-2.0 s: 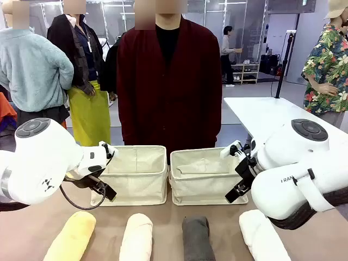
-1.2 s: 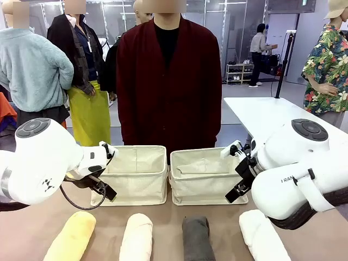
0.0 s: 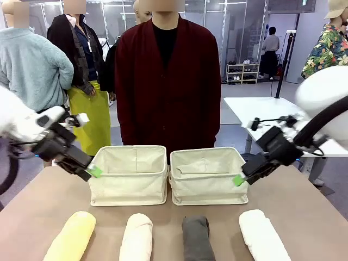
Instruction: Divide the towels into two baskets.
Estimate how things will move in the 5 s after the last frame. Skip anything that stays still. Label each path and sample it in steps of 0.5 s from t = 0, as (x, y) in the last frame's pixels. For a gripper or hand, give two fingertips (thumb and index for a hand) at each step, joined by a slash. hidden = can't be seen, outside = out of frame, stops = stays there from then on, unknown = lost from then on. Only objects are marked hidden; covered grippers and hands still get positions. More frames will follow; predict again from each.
hand on the left: outside outside outside outside outside (128, 139)/(123, 149) (130, 140)/(124, 151) (127, 139)/(121, 151) (124, 140)/(119, 152) (121, 141)/(118, 153) (121, 141)/(117, 153)
robot's left gripper: (102, 176)/(92, 178) (28, 163)/(36, 175) outside outside outside outside outside (27, 180)/(27, 185) (57, 211)/(44, 208) (66, 216)/(46, 214) (75, 224)/(54, 223)
robot's right gripper: (248, 183)/(234, 184) (309, 180)/(312, 164) outside outside stops

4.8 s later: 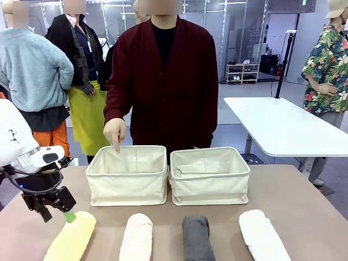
rolled yellow towel: (70, 240) (70, 240) (70, 241) (70, 241) (58, 236) (41, 229) (33, 221) (40, 191) (75, 156) (111, 142) (120, 152)
hand on the left: (121, 141)/(117, 153) (121, 141)/(117, 153) (122, 141)/(119, 154) (123, 141)/(120, 153) (123, 140)/(121, 152) (124, 140)/(121, 152) (125, 140)/(122, 152) (126, 139)/(124, 152) (127, 141)/(125, 154) (128, 142)/(126, 156) (125, 138)/(122, 150)
robot's left gripper: (72, 222)/(51, 220) (80, 230)/(58, 230) (85, 237)/(67, 236) (87, 239)/(73, 237) (83, 229)/(76, 227) (63, 217)/(59, 212) (62, 218)/(59, 213) (55, 185)/(56, 176) (102, 156)/(103, 148) (126, 145)/(128, 138) (133, 156)/(136, 150)

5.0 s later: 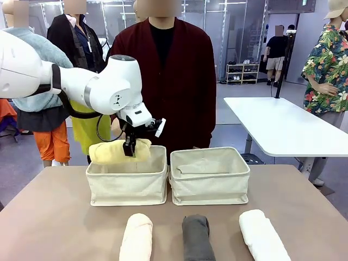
rolled yellow towel: (120, 152) (125, 161) hidden hidden hidden hidden hidden hidden hidden hidden hidden
hand on the right: outside outside outside outside outside outside outside outside outside (190, 146)/(194, 150) (198, 142)/(204, 152)
robot's left gripper: (133, 156)/(136, 150) (134, 165)/(139, 151) (129, 167)/(134, 152) (131, 168)/(137, 152) (131, 167)/(137, 151) (100, 147)/(103, 137) (51, 174)/(55, 174) outside/(2, 192) outside stops

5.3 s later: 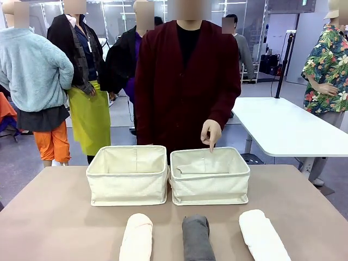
rolled white towel: (264, 239) (264, 239) (264, 239) (264, 239) (264, 239) (264, 239) (264, 241) (264, 241) (271, 237) (298, 234) (293, 210)
hand on the right: (202, 140)/(211, 152) (200, 139)/(208, 152) (197, 139)/(206, 151) (195, 138)/(204, 151) (195, 137)/(204, 150) (195, 136)/(204, 149) (196, 138)/(206, 152) stops
robot's right gripper: outside outside outside (322, 213)/(308, 192) (293, 213)/(274, 197) (269, 219)/(249, 208) (257, 232)/(238, 225) (252, 231)/(238, 226) (248, 219)/(240, 218) (260, 221)/(254, 224) (260, 215)/(255, 220)

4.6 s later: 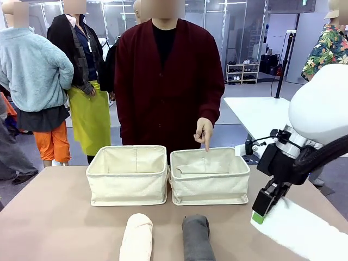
rolled white towel: (304, 233) (290, 205) (276, 176) (258, 150) (240, 143) (236, 143) (228, 144) (221, 152) (212, 165) (203, 177) (204, 178)
robot's right gripper: (262, 221)/(256, 225) (260, 217)/(256, 221) (253, 183)/(253, 191) (217, 156)/(220, 163) (205, 150)/(207, 156) (206, 152)/(208, 157) (200, 149)/(202, 154) (193, 156)/(195, 161) (192, 157)/(195, 166) (192, 152)/(196, 165) (192, 152)/(196, 164)

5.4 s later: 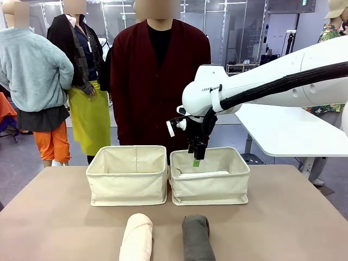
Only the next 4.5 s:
hand on the left: outside outside outside outside outside (142, 144)/(138, 146) (137, 139)/(131, 149) (135, 139)/(129, 151) (135, 139)/(128, 152) (132, 139)/(126, 152)
robot's left gripper: outside outside outside outside outside outside outside outside outside/(3, 202) (57, 195)/(54, 208)
robot's right gripper: (192, 152)/(196, 164) (194, 148)/(197, 160) (237, 146)/(239, 156) (296, 160)/(302, 161) outside outside outside stops

